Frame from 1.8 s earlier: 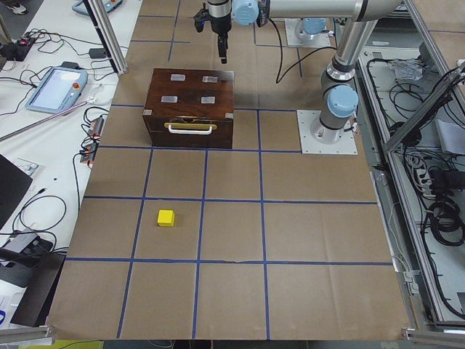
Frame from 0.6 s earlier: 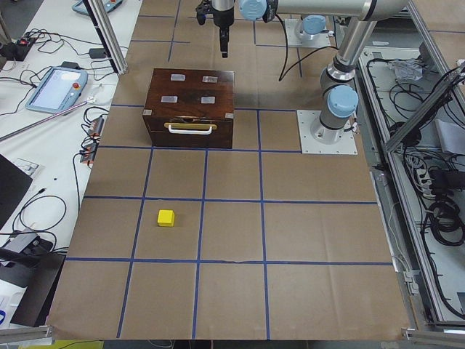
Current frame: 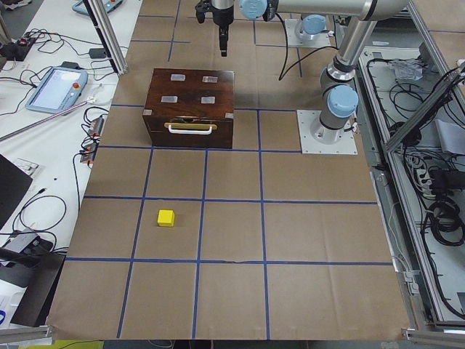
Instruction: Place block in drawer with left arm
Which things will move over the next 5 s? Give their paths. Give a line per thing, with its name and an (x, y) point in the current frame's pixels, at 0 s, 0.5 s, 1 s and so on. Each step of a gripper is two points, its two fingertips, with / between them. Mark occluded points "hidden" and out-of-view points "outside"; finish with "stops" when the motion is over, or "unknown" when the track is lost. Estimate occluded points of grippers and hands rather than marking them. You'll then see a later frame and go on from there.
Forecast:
robot's left gripper: (224, 57)/(225, 43) (222, 64)/(221, 49) (214, 98)/(214, 81) (197, 136)/(198, 117) (193, 149)/(194, 128) (190, 148)/(191, 127) (187, 146)/(188, 125) (187, 150)/(188, 129) stops

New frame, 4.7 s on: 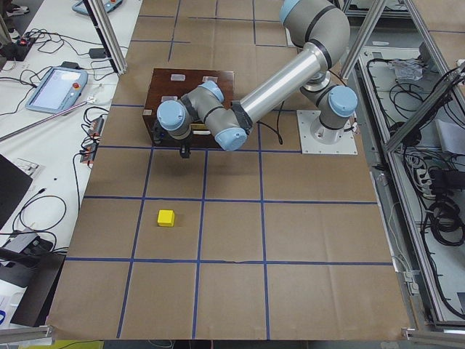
wooden drawer with white handle: (190, 125) (189, 127) (189, 128) (189, 131) (188, 134) (188, 137) (188, 139) (187, 140) stops
robot's left gripper: (188, 152)/(189, 131) (189, 153)/(189, 133) (190, 159)/(191, 139) (191, 164)/(192, 144) (192, 171)/(193, 150) (195, 176)/(195, 155) (197, 181)/(196, 160) (198, 185)/(197, 163) (195, 188)/(195, 166) (189, 192)/(189, 169) (179, 209)/(180, 186)

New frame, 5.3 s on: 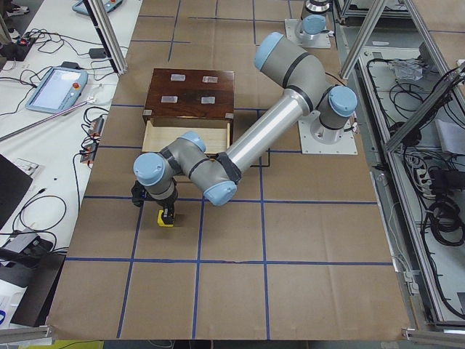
yellow block: (166, 218) (166, 218) (166, 218) (166, 218) (169, 205) (178, 174) (187, 154) (195, 136) (192, 138) (190, 139) (188, 140)
robot's left gripper: (172, 221)/(174, 198) (165, 230)/(168, 207) (162, 229)/(165, 208) (163, 227)/(165, 212) (162, 218)/(165, 205) (175, 182)/(177, 168) (190, 145)/(192, 133) (191, 144)/(193, 133) (190, 146)/(192, 134) (188, 147)/(190, 136) (186, 147)/(187, 136)

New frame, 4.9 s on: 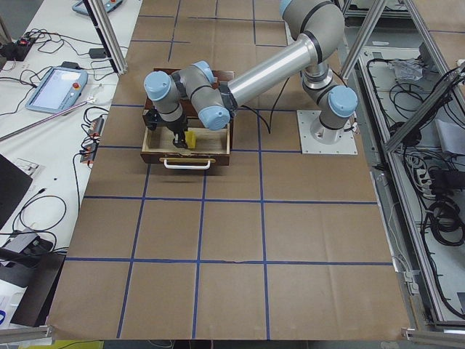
robot's left gripper: (186, 147)/(187, 136) (186, 147)/(188, 136) (185, 147)/(188, 132) (184, 143)/(186, 128) (184, 125)/(187, 108) (195, 81)/(198, 65) (206, 64)/(209, 49) (207, 66)/(210, 52) stops

